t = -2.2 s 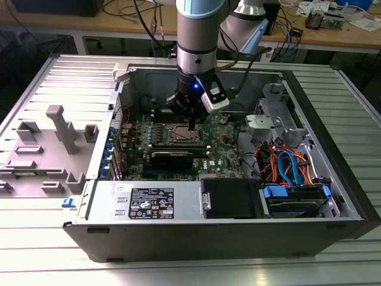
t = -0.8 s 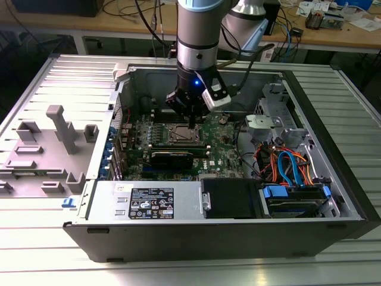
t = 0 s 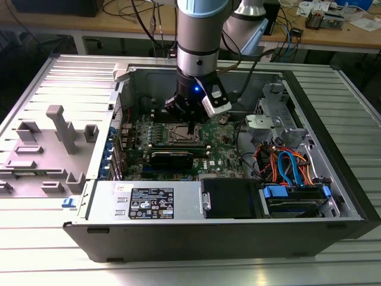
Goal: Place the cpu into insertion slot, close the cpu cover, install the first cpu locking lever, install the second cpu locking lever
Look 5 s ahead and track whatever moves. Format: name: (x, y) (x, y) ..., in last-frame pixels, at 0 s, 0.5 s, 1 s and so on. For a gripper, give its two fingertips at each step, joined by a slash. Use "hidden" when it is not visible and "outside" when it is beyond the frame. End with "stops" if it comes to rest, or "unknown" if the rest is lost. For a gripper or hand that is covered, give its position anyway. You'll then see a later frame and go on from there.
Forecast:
gripper: (191, 131)/(190, 131) (189, 133)/(189, 133) (186, 133)/(186, 133) (186, 133)/(186, 133) (186, 132)/(186, 132) (186, 132)/(186, 132) (186, 132)/(185, 132) (184, 132)/(184, 132) (184, 133)/(183, 133) (184, 135)/(183, 135) (181, 136)/(181, 136)

